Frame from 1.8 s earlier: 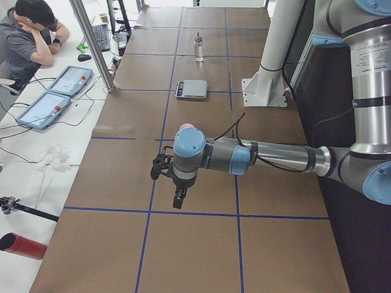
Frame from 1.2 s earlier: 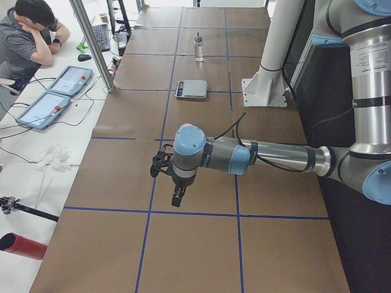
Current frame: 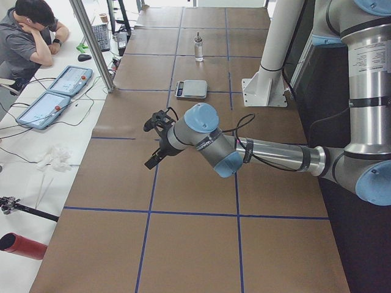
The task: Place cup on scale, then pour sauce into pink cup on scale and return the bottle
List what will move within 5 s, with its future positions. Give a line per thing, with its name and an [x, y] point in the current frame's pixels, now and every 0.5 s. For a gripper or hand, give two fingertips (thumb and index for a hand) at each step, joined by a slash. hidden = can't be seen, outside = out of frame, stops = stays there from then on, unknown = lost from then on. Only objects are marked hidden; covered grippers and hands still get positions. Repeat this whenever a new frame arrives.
pink cup: hidden hidden [187, 132] [187, 132] [187, 132] [187, 132] [186, 129] [186, 126] [183, 106] [185, 91] [187, 82]
left gripper: [147, 167]/[150, 163] [155, 156]/[158, 152] [164, 144]/[166, 140] [171, 139]/[173, 134] [178, 138]/[180, 133] [185, 138]/[186, 131] [186, 134]/[187, 128] [187, 131]/[188, 125] [185, 110]/[185, 105] [186, 94]/[186, 90] [188, 85]/[188, 81]

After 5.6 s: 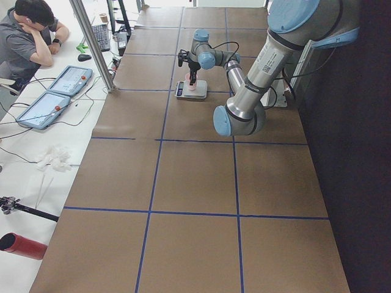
left gripper: [191, 85]/[192, 81] [175, 109]/[175, 104] [158, 132]/[158, 127] [142, 155]/[141, 149] [161, 194]/[161, 189] [175, 220]/[176, 215] [179, 221]/[180, 216] [181, 221]/[183, 216] [182, 220]/[183, 215] stops
right gripper: outside outside outside [203, 21]/[203, 19] [212, 34]/[211, 29] [216, 45]/[214, 38] [214, 52]/[211, 45] [210, 55]/[207, 48] [205, 53]/[202, 46] [200, 52]/[198, 44] [198, 50]/[197, 44]

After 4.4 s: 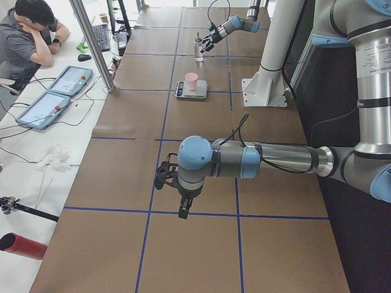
clear glass sauce bottle: [199, 48] [199, 48] [198, 47] [195, 45] [190, 43] [189, 43] [187, 44] [185, 48] [185, 53] stops
right gripper: [201, 52]/[198, 44] [199, 51]/[197, 44] [197, 49]/[195, 43] [194, 47]/[193, 41] [189, 45]/[189, 39] [188, 46]/[187, 39] [185, 49]/[183, 40] [184, 54]/[181, 43] [185, 59]/[182, 48] stops
human hand on the left: [23, 26]/[18, 23] [23, 26]/[18, 23] [23, 25]/[19, 23] [23, 25]/[19, 23] [24, 26]/[21, 24] [57, 33]/[60, 36] [64, 35]/[69, 40] [64, 35]/[69, 41] [55, 29]/[59, 32] [36, 17]/[40, 15] [33, 17]/[37, 14]
human hand on the right: [49, 47]/[48, 52] [49, 47]/[48, 52] [49, 47]/[48, 52] [49, 47]/[48, 52] [49, 46]/[48, 51] [59, 39]/[62, 43] [61, 38]/[65, 43] [61, 38]/[65, 43] [57, 40]/[59, 45] [50, 47]/[49, 52] [50, 47]/[48, 52]

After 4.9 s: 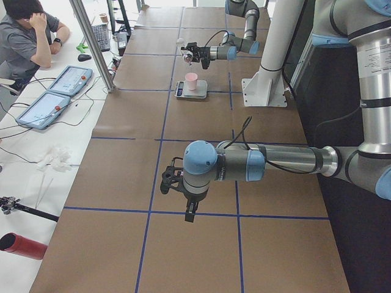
human hand on the left: [34, 16]/[38, 14] [30, 20]/[33, 14] [30, 21]/[31, 15] [32, 23]/[32, 16] [33, 23]/[35, 17] stops

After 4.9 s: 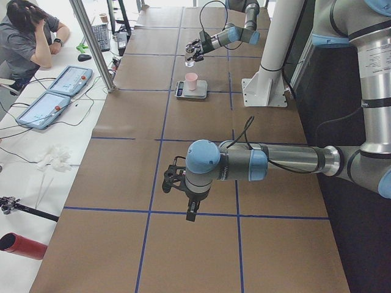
clear glass sauce bottle: [189, 55] [192, 51] [194, 48] stops
right gripper: [188, 59]/[187, 50] [189, 54]/[189, 46] [191, 49]/[191, 43] [192, 49]/[191, 42] [192, 49]/[192, 42] [193, 49]/[192, 42] [193, 49]/[192, 43] [193, 50]/[192, 43] [194, 50]/[192, 43] [194, 51]/[192, 43] [201, 54]/[199, 46]

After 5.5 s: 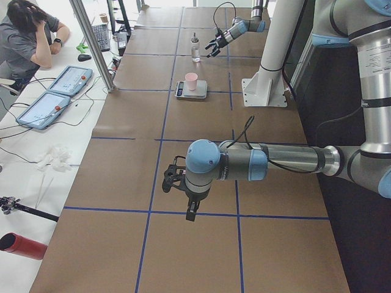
right gripper: [207, 57]/[205, 49] [212, 51]/[209, 43] [205, 38]/[200, 31] outside outside outside outside outside outside outside outside
human hand on the left: [35, 24]/[38, 20] [34, 23]/[34, 17] [37, 21]/[38, 14] [35, 22]/[35, 17] [28, 25]/[26, 23] [22, 28]/[17, 29] stops

